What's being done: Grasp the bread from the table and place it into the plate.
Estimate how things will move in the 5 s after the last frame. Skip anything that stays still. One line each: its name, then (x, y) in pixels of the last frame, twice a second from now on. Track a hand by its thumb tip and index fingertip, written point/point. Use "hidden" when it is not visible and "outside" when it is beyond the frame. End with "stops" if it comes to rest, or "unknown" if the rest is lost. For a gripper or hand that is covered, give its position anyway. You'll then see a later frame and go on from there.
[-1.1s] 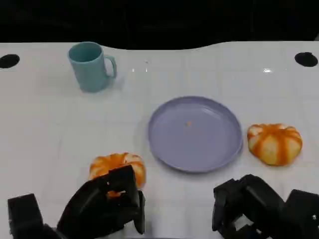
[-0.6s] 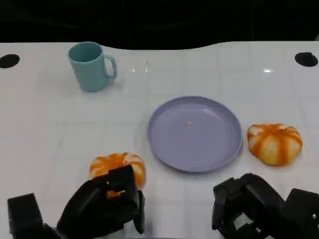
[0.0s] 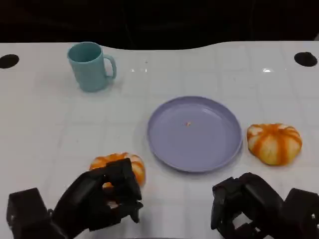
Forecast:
orange striped bread roll: (118, 176) (118, 176) (118, 177) (118, 177) (118, 174) (119, 171) (120, 164) (121, 156) (122, 148) (145, 127) (172, 121)
left black robot hand: (137, 221)/(139, 199) (132, 217)/(139, 180) (128, 212)/(139, 161) (124, 208)/(139, 142) (123, 203)/(137, 145) (123, 198)/(136, 147) (126, 188)/(137, 144) (130, 177)/(138, 139) (134, 167)/(139, 134) (158, 146)/(162, 113) (183, 140)/(192, 107)
right black robot hand: (213, 228)/(218, 207) (213, 228)/(218, 206) (213, 227)/(218, 206) (212, 227)/(217, 206) (213, 228)/(218, 206) (213, 228)/(218, 207) (213, 229)/(218, 208) (213, 230)/(218, 208) (213, 230)/(218, 209) (213, 231)/(218, 210) (213, 235)/(218, 213)

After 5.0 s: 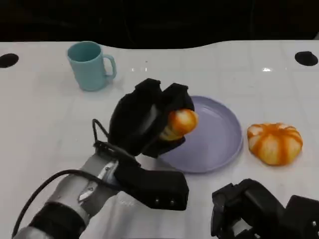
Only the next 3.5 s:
orange striped bread roll: (172, 121) (184, 120) (191, 121) (196, 122) (199, 123) stops
left black robot hand: (183, 140)/(192, 107) (195, 139)/(205, 107) (195, 144)/(207, 103) (192, 150)/(206, 97) (188, 157)/(202, 103) (173, 164)/(178, 143) (155, 190)/(152, 177) (150, 229)/(145, 200)

